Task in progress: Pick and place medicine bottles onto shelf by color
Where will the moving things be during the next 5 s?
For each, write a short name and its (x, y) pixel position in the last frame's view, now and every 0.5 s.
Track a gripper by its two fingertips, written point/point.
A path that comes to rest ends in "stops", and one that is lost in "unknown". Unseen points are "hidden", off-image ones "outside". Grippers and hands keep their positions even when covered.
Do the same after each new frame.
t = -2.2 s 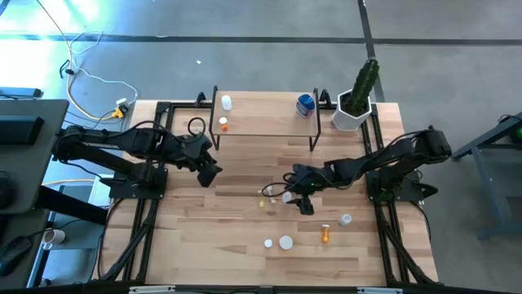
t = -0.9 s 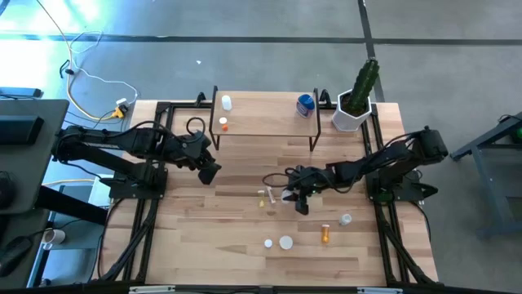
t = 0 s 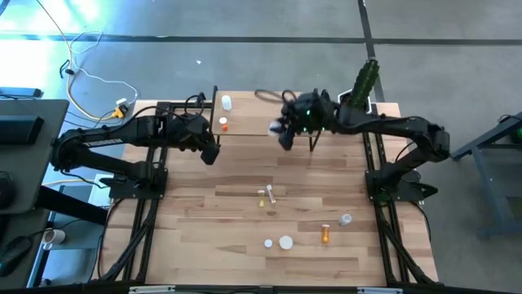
white medicine bottle: (276, 128) (283, 83) (279, 90) (279, 100) (280, 103) stops
robot's left gripper: (213, 140)/(219, 146) (213, 137)/(219, 144) (213, 138)/(218, 145) (213, 138)/(218, 145) (210, 143)/(216, 149) (210, 143)/(216, 149) (194, 149)/(199, 156) (181, 149)/(188, 154) (183, 146)/(191, 149) (184, 140)/(193, 141) (188, 141)/(196, 142)
robot's right gripper: (270, 128)/(273, 123) (278, 81)/(283, 76) (272, 87)/(276, 82) (275, 100)/(279, 96) (277, 101)/(281, 96) (276, 102)/(281, 96) (273, 95)/(279, 88) (271, 77)/(277, 69) stops

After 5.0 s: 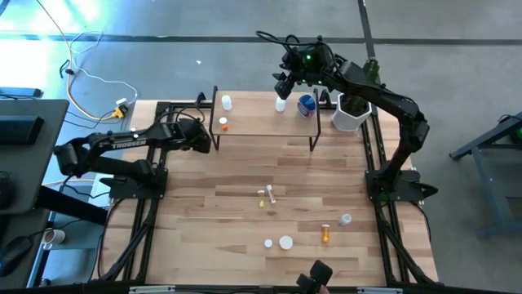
pink bottle with white cap: hidden hidden hidden hidden (186, 119) (189, 102) hidden hidden hidden hidden hidden
robot's left gripper: (188, 141)/(196, 142) (187, 141)/(195, 143) (190, 142)/(194, 143) (189, 144)/(194, 145) (186, 129)/(191, 130) (183, 101)/(188, 102) (191, 83)/(196, 86) (209, 83)/(214, 86) (226, 101)/(230, 105) (230, 107)/(234, 110) (232, 110)/(236, 113)
robot's right gripper: (273, 75)/(280, 67) (274, 75)/(280, 67) (274, 75)/(280, 68) (274, 77)/(281, 69) (274, 77)/(281, 69) (274, 77)/(281, 69) (275, 78)/(281, 71) (277, 81)/(283, 74) (282, 75)/(289, 68) (287, 70)/(294, 63) (291, 67)/(298, 60)

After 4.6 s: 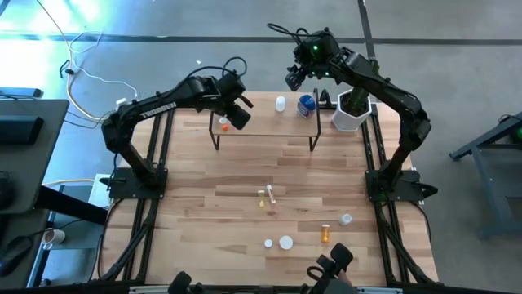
robot's left gripper: (231, 109)/(235, 112) (231, 110)/(236, 114) (230, 110)/(236, 114) (229, 109)/(237, 115) (227, 101)/(235, 107) (219, 112)/(227, 119) (215, 132)/(222, 138) (225, 151)/(229, 158) (225, 157)/(227, 165) (223, 159)/(224, 167) (223, 162)/(224, 170)
robot's right gripper: (288, 69)/(295, 62) (291, 67)/(298, 60) (291, 67)/(298, 60) (291, 67)/(298, 60) (296, 70)/(302, 63) (300, 82)/(307, 76) (303, 113)/(309, 108) (300, 146)/(305, 139) (300, 175)/(306, 166) (303, 206)/(308, 190) (294, 233)/(293, 214)

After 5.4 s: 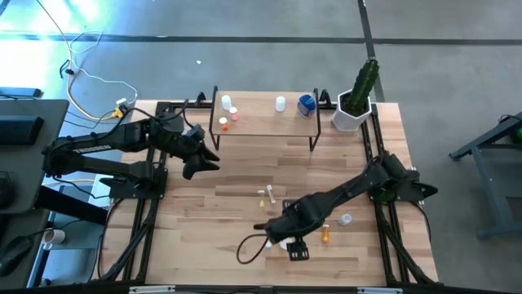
robot's left gripper: (219, 161)/(219, 168) (215, 159)/(214, 166) (214, 159)/(213, 167) (214, 159)/(213, 167) (213, 157)/(214, 164) (212, 150)/(214, 158) (212, 148)/(214, 157) (211, 146)/(214, 155) stops
robot's right gripper: (291, 246)/(289, 228) (287, 251)/(285, 233) (285, 250)/(284, 233) (286, 247)/(286, 236) (284, 235)/(286, 224) (280, 200)/(284, 190) (285, 157)/(290, 148) (292, 123)/(297, 114) stops

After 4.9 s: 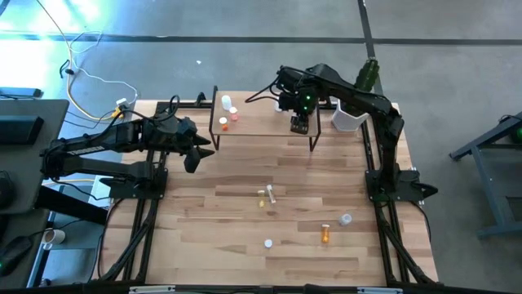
robot's right gripper: (296, 125)/(298, 114) (295, 122)/(298, 110) (290, 106)/(296, 94) (307, 107)/(316, 96) (324, 137)/(334, 130) (323, 135)/(335, 129) (317, 107)/(328, 101) (307, 105)/(316, 97) (304, 109)/(312, 100) stops

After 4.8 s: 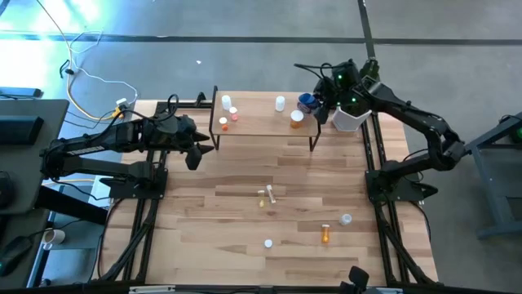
robot's right gripper: (307, 106)/(311, 98) (307, 107)/(310, 99) (307, 96)/(310, 88) (301, 99)/(302, 91) (302, 102)/(303, 94) (303, 101)/(304, 93) (303, 101)/(304, 92) (304, 103)/(305, 92) (304, 102)/(306, 91) (307, 94)/(312, 83) (312, 106)/(320, 98)

